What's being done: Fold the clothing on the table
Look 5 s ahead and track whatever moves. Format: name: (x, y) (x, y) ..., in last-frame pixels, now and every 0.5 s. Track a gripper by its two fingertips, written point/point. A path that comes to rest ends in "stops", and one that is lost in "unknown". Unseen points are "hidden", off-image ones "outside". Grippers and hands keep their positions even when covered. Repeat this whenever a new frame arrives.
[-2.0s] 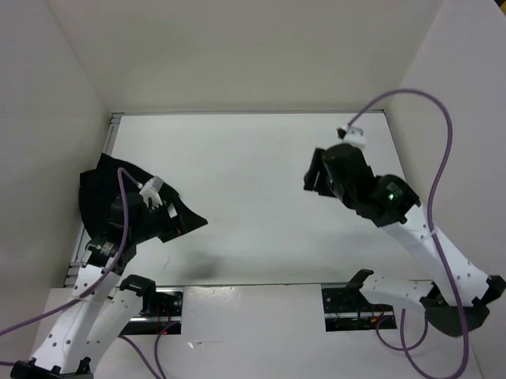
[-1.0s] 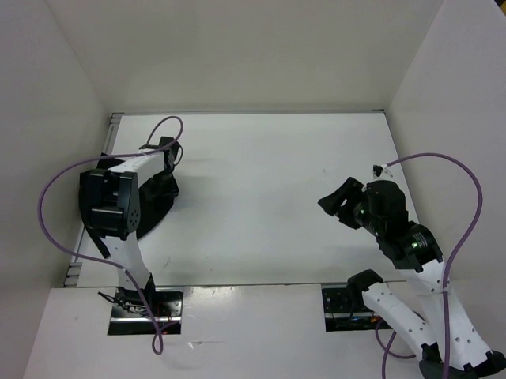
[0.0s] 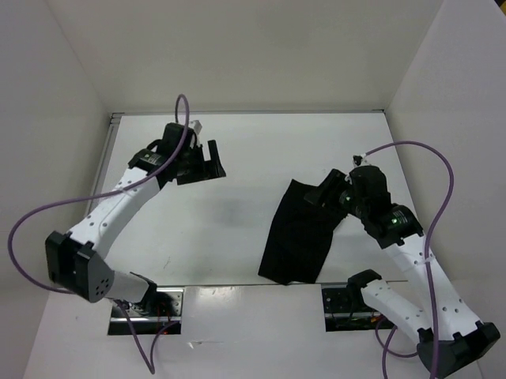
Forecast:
black garment: (301, 231) (301, 231) (301, 231) (298, 230) (290, 227) (288, 226) (288, 226) (288, 222) (285, 218) (282, 213) (278, 207)
robot's left gripper: (200, 179)/(224, 174) (247, 197)/(266, 195) (276, 194)/(293, 195) (296, 198)/(297, 198) (274, 190)/(274, 190) (275, 194)/(275, 194) (273, 193)/(273, 193) (263, 192)/(263, 192) (261, 133)/(261, 133) (246, 163)/(246, 163) (236, 214)/(250, 212)
robot's right gripper: (306, 195)/(318, 202) (324, 174)/(337, 183) (334, 182)/(348, 190) (343, 184)/(356, 193) (330, 192)/(342, 198) (310, 177)/(321, 180) (315, 185)/(315, 185) (333, 177)/(333, 177) (328, 126)/(328, 126) (315, 154)/(315, 154) (305, 221)/(305, 221)

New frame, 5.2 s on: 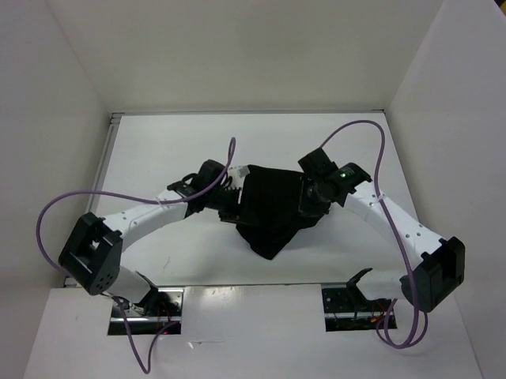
black garment: (277, 205) (278, 205) (276, 202) (275, 202) (276, 214) (274, 237) (285, 249) (284, 248) (272, 216) (270, 211) (270, 211)
robot's left gripper: (247, 223)/(259, 224) (247, 232)/(248, 232) (257, 235)/(257, 235) (231, 228)/(231, 228) (226, 222)/(226, 222) (218, 226)/(218, 226) (261, 215)/(261, 215) (262, 230)/(262, 230) (238, 187)/(238, 187) (231, 188)/(231, 188) (230, 190)/(230, 190)
robot's right gripper: (301, 215)/(301, 215) (285, 199)/(285, 199) (283, 201)/(283, 201) (292, 189)/(292, 189) (292, 211)/(292, 211) (298, 266)/(301, 267) (295, 243)/(295, 243) (298, 238)/(298, 238) (286, 177)/(289, 178) (300, 216)/(309, 222) (301, 230)/(310, 238)

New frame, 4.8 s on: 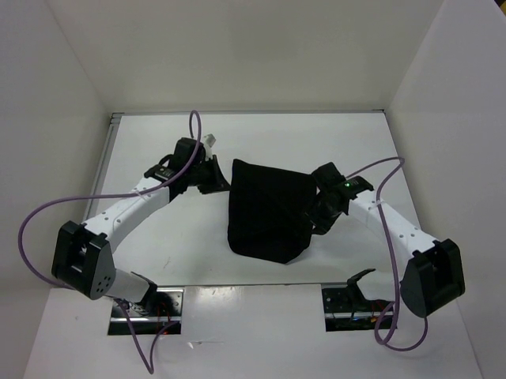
black garment: (270, 211) (270, 211) (270, 211) (260, 192) (262, 213) (267, 225) (233, 175) (241, 217) (240, 228) stops
robot's left gripper: (231, 188)/(231, 188) (227, 190)/(227, 190) (224, 191)/(224, 191) (219, 189)/(219, 189) (212, 190)/(212, 190) (221, 208)/(221, 208) (197, 192)/(197, 192) (191, 194)/(191, 194) (203, 227)/(203, 227) (190, 226)/(205, 217) (205, 218)/(206, 217)
robot's right gripper: (302, 224)/(310, 232) (305, 240)/(313, 248) (296, 237)/(302, 245) (274, 199)/(274, 199) (282, 225)/(282, 225) (303, 271)/(303, 271) (219, 141)/(219, 141) (275, 261)/(275, 261) (271, 259)/(271, 259) (266, 256)/(266, 256) (264, 255)/(264, 255)

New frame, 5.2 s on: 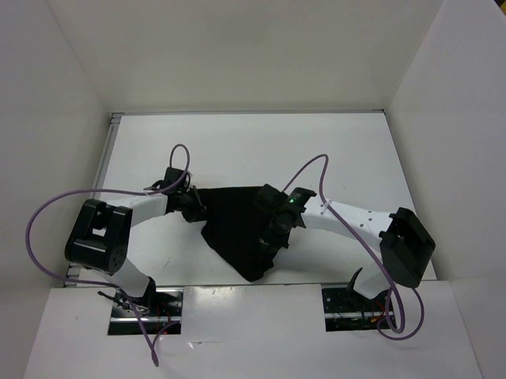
black garment: (241, 227) (237, 220) (227, 223) (239, 227) (243, 220) (244, 220) (244, 220) (248, 220) (248, 214) (247, 208) (246, 215)
robot's left gripper: (213, 217)/(213, 217) (215, 167)/(215, 167) (198, 194)/(198, 194) (212, 202)/(220, 196) (208, 201)/(220, 193) (203, 243)/(215, 232) (220, 245)/(231, 236) (241, 239)/(249, 234) (245, 218)/(245, 218) (220, 206)/(220, 206) (216, 229)/(216, 229)
robot's right gripper: (264, 252)/(264, 252) (263, 222)/(263, 222) (266, 227)/(266, 227) (285, 229)/(285, 229) (290, 206)/(290, 206) (293, 207)/(293, 207) (293, 207)/(293, 207) (295, 204)/(295, 204) (306, 202)/(306, 202) (307, 208)/(307, 208) (292, 245)/(292, 245)

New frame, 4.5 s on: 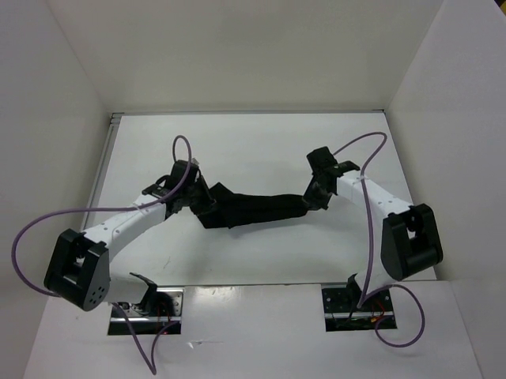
black garment: (247, 208) (246, 216) (246, 224) (246, 227) (247, 227) (246, 228) (242, 228) (239, 228) (244, 229) stops
robot's left gripper: (220, 206)/(220, 206) (216, 229)/(216, 229) (206, 227)/(222, 219) (208, 242)/(215, 239) (217, 248)/(224, 245) (238, 246)/(238, 246) (214, 247)/(214, 247) (211, 253)/(212, 253) (204, 256)/(210, 253) (213, 251)/(220, 247) (225, 242)/(225, 242)
robot's right gripper: (307, 208)/(307, 208) (292, 245)/(292, 245) (295, 250)/(297, 251) (293, 249)/(297, 251) (292, 248)/(295, 250) (291, 247)/(294, 248) (295, 245)/(295, 245) (297, 242)/(297, 242) (302, 245)/(302, 245) stops

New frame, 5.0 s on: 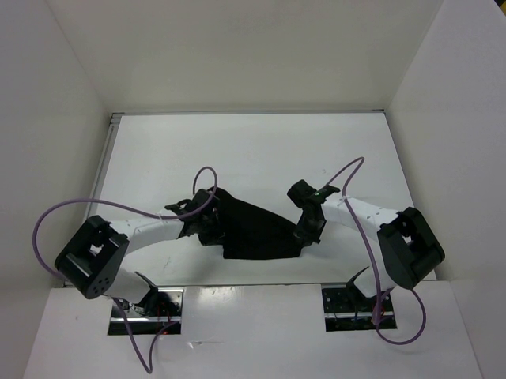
black garment: (246, 227) (244, 228) (241, 229) (240, 230) (240, 230) (240, 229) (242, 209) (244, 184) (249, 179) (254, 174) (255, 161)
robot's left gripper: (225, 242)/(225, 242) (212, 234)/(212, 234) (205, 249)/(215, 245) (204, 246)/(217, 241) (201, 260)/(214, 255) (212, 262)/(218, 259) (222, 259)/(222, 259) (225, 167)/(225, 167) (215, 144)/(215, 144) (214, 152)/(214, 152) (225, 144)/(225, 144)
robot's right gripper: (301, 246)/(301, 246) (301, 246)/(301, 246) (298, 244)/(303, 246) (295, 248)/(299, 250) (291, 252)/(297, 254) (290, 251)/(296, 253) (292, 250)/(292, 250) (298, 157)/(298, 157) (312, 140)/(312, 140) (314, 156)/(314, 156) (312, 155)/(312, 155)

